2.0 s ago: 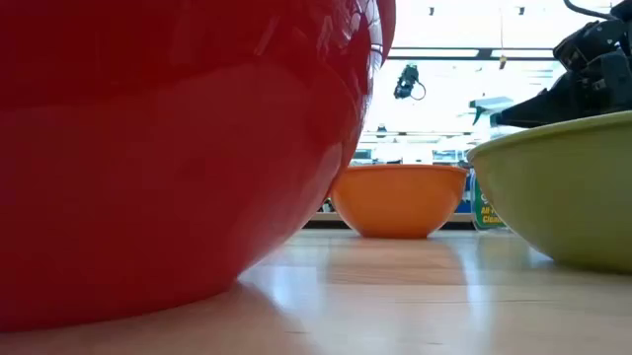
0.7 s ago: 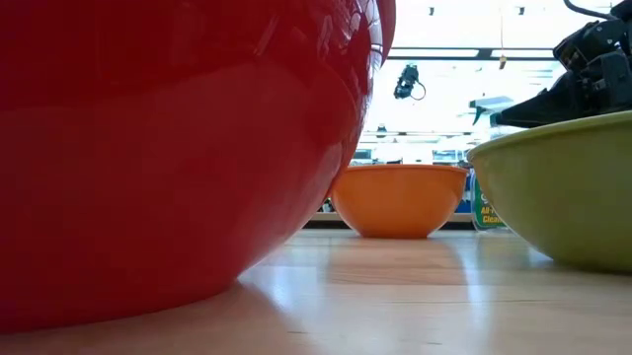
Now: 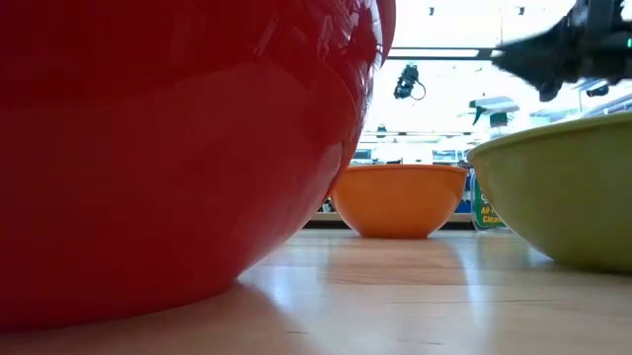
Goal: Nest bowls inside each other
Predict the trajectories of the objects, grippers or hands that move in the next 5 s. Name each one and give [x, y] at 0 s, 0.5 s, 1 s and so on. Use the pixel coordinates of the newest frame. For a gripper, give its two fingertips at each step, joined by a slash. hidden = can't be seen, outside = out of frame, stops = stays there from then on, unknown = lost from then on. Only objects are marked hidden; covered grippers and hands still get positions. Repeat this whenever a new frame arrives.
orange bowl: [397, 199] [397, 199] [397, 199] [397, 199] [397, 199] [397, 199] [397, 199] [394, 180] [391, 155] [387, 131] [373, 43]
robot's left gripper: [178, 98]/[180, 88] [179, 74]/[179, 61] [176, 43]/[173, 27] [182, 56]/[184, 44] [194, 50]/[198, 38] [188, 54]/[200, 37] [193, 59]/[205, 42] [195, 56]/[208, 38] [199, 51]/[211, 31] [205, 81]/[213, 56] [230, 50]/[235, 14]
robot's right gripper: [496, 46]/[493, 58] outside/[518, 10] [518, 17]/[514, 38] [476, 36]/[476, 55] [432, 54]/[439, 66] [448, 127]/[466, 134] [443, 178]/[467, 185] [442, 211]/[457, 215] [432, 196]/[434, 197] [398, 156]/[401, 159] [369, 93]/[372, 97]

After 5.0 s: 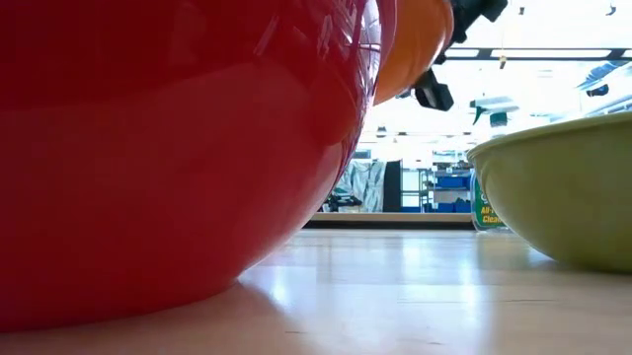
orange bowl: [373, 43] [331, 10] hidden hidden hidden hidden hidden hidden hidden hidden hidden
red bowl: [158, 144] [158, 144] [158, 144] [158, 144] [158, 144] [158, 144] [158, 144] [158, 144] [158, 144] [137, 144] [137, 144]
robot's left gripper: [230, 50]/[235, 14] [182, 4]/outside outside outside outside outside outside outside outside outside outside
robot's right gripper: [369, 93]/[372, 97] [304, 57]/[308, 62] [272, 80]/[278, 85] [259, 83]/[266, 89] [259, 87]/[272, 97] [255, 79]/[273, 95] [256, 70]/[275, 87] [250, 69]/[279, 94] [241, 62]/[278, 94] [230, 48]/[279, 90] [249, 25]/[302, 64]

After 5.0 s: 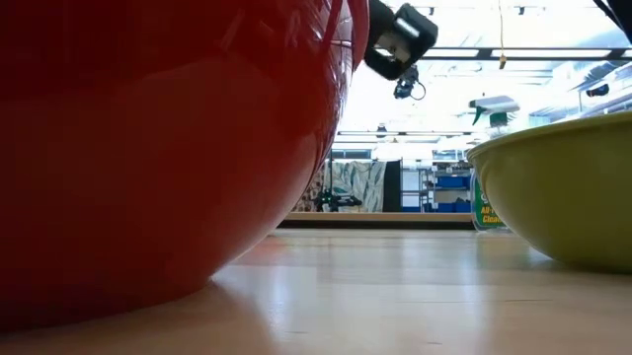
yellow-green bowl: [598, 189] [598, 189] [598, 189] [598, 189] [597, 189] [592, 187] [578, 186] [532, 147] [451, 48] hidden hidden
robot's left gripper: outside outside outside outside [154, 8]/outside [164, 16]/outside [165, 15]/outside [157, 9]/outside outside outside outside
robot's right gripper: [249, 25]/[302, 64] [304, 33]/[349, 64] [452, 95]/[477, 104] [545, 110]/[540, 120] outside/[630, 150] outside [625, 191]/[627, 192] [582, 146]/[583, 148] [509, 65]/[512, 69] [381, 10]/[385, 16] outside/[259, 4]

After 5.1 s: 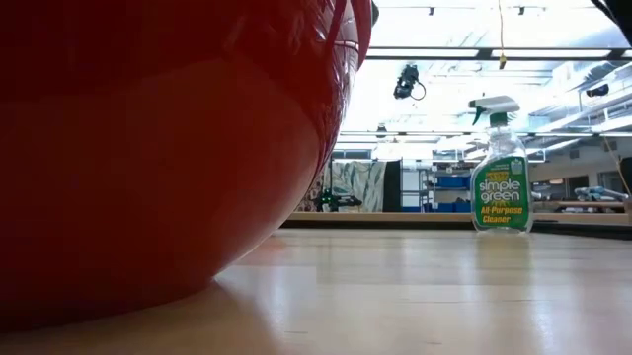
robot's left gripper: outside outside outside outside [25, 15]/outside [135, 113]/[122, 109] [180, 134]/[181, 132] [189, 170]/[190, 175] [182, 197]/[177, 205] [174, 211]/[173, 212] [182, 171]/[182, 171]
robot's right gripper: outside/[242, 1] [248, 59]/[255, 65] [261, 65]/[278, 79] [262, 35]/[295, 65] [319, 15]/[343, 37] [321, 79]/[336, 91] [326, 107]/[334, 114] [333, 123]/[339, 128] [334, 95]/[339, 102] [337, 59]/[343, 67] [345, 79]/[351, 86]

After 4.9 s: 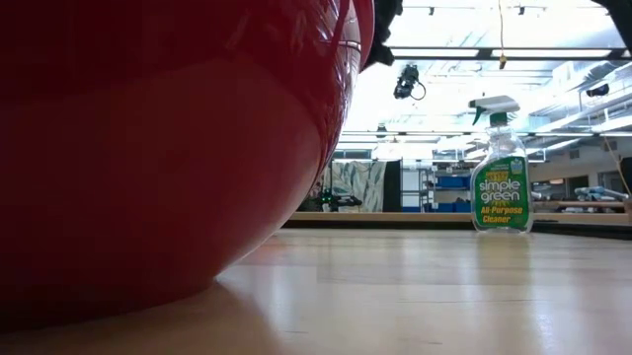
robot's left gripper: [174, 188]/[174, 188] [194, 111]/[194, 111] [154, 52]/[153, 52] outside outside outside outside outside [56, 10]/outside [176, 72]/[132, 60] [243, 127]/[227, 126]
robot's right gripper: [341, 71]/[346, 78] [356, 81]/[363, 91] [383, 97]/[391, 108] [363, 118]/[374, 131] [363, 106]/[374, 121] [364, 97]/[376, 113] [365, 96]/[377, 112] [365, 95]/[377, 111] [365, 96]/[377, 112] [363, 93]/[375, 109] [352, 74]/[363, 92]

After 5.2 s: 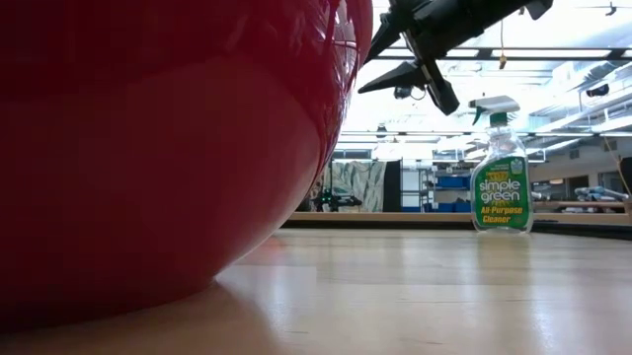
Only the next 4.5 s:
robot's left gripper: [241, 159]/[226, 160] [242, 205]/[228, 211] [244, 205]/[234, 210] [230, 208]/[229, 208] [212, 119]/[211, 119] outside outside outside outside outside
robot's right gripper: [351, 71]/[361, 89] [348, 64]/[358, 82] [347, 62]/[356, 80] [348, 56]/[357, 75] [347, 64]/[356, 82] [347, 79]/[355, 93] [348, 71]/[356, 86] [355, 47]/[362, 64] [360, 32]/[368, 49] [363, 20]/[371, 39]

